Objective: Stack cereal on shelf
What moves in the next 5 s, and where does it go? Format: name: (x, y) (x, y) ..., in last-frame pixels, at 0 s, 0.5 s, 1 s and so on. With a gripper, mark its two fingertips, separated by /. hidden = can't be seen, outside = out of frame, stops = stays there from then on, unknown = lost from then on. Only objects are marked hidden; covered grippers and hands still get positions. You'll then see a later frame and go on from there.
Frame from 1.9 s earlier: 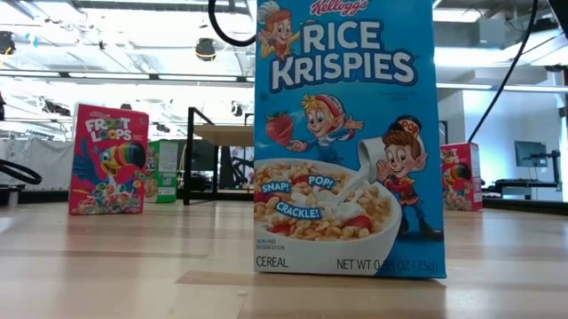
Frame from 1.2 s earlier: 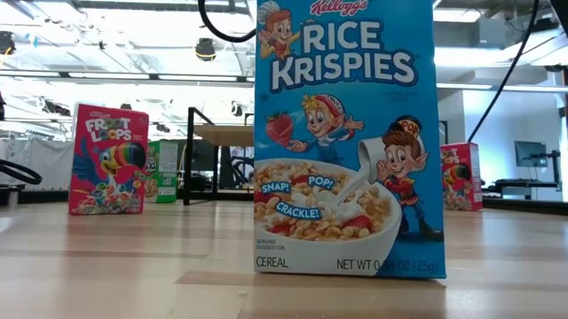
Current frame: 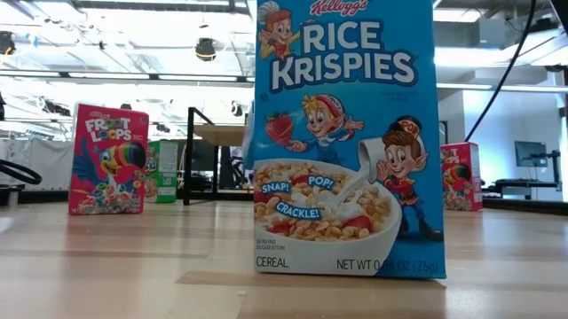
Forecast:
robot's right gripper: (305, 138)/(301, 139) (293, 63)/(289, 70) outside outside outside outside outside outside (341, 19)/(331, 44) (329, 48)/(322, 64) (323, 57)/(318, 70)

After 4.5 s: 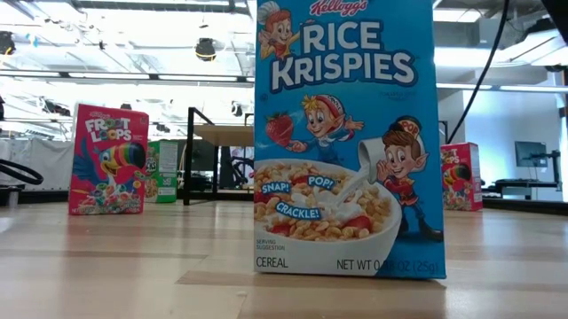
robot's right gripper: (329, 48)/(322, 64) (323, 57)/(318, 70) (376, 93)/(368, 99) (380, 92)/(375, 101) (351, 111)/(349, 119) (323, 137)/(327, 143) (322, 160)/(325, 164) (322, 164)/(327, 169) (324, 187)/(328, 188) stops

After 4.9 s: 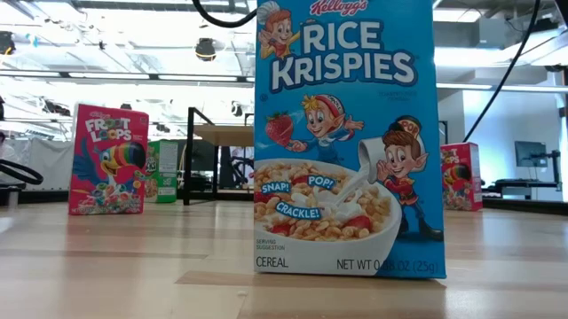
blue Rice Krispies box: hidden hidden (251, 89) hidden hidden hidden hidden hidden hidden hidden (235, 18)
robot's right gripper: (324, 187)/(326, 188) (299, 153)/(302, 159) (289, 98)/(291, 110) (295, 14)/(294, 37) outside outside outside outside outside outside outside

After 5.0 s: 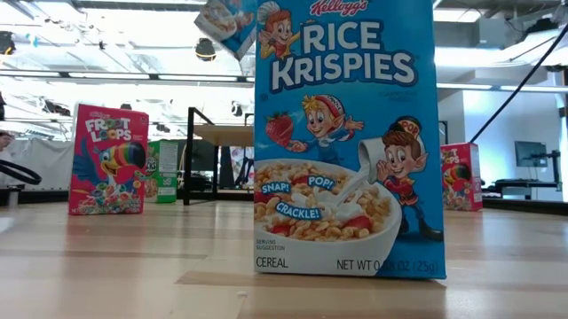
blue Rice Krispies box: (235, 18) (236, 45) (237, 73) (238, 101) stops
robot's left gripper: outside (257, 16)/(257, 7) (254, 45)/(255, 39) (242, 84)/(245, 77) (241, 92)/(243, 86) (239, 92)/(241, 87) (239, 93)/(241, 87) (237, 97)/(241, 88) (233, 78)/(236, 68) (221, 85)/(224, 75) (223, 99)/(226, 91)

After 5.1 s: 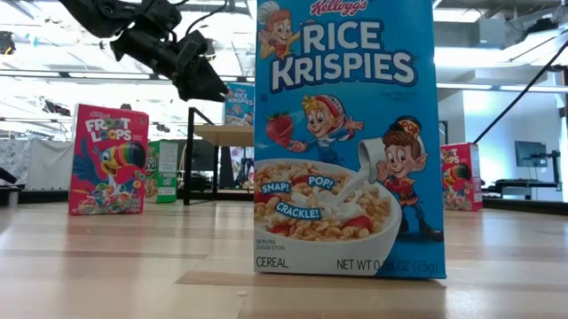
robot's left gripper: (225, 99)/(227, 91) (226, 100)/(231, 95) (229, 103)/(234, 98) (229, 115)/(236, 113) (231, 114)/(238, 112) (233, 87)/(239, 81) (230, 47)/(230, 31) (231, 17)/outside (227, 15)/outside stops
robot's right gripper: outside outside outside outside outside outside/(362, 4) outside/(392, 18) outside/(423, 14) (449, 22)/(459, 36) (438, 43)/(456, 51) (440, 59)/(461, 64)

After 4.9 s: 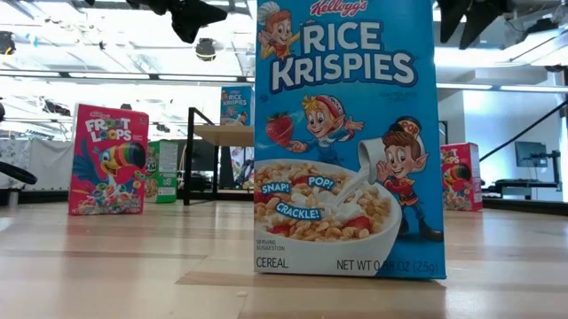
robot's right gripper: (439, 55)/(460, 61) (438, 59)/(456, 66) (438, 58)/(455, 65) (455, 103)/(472, 103) (459, 138)/(476, 135) (455, 152)/(471, 148) (450, 153)/(467, 149) (453, 165)/(469, 158) (455, 168)/(471, 161) (459, 167)/(471, 161) (467, 159)/(477, 153)

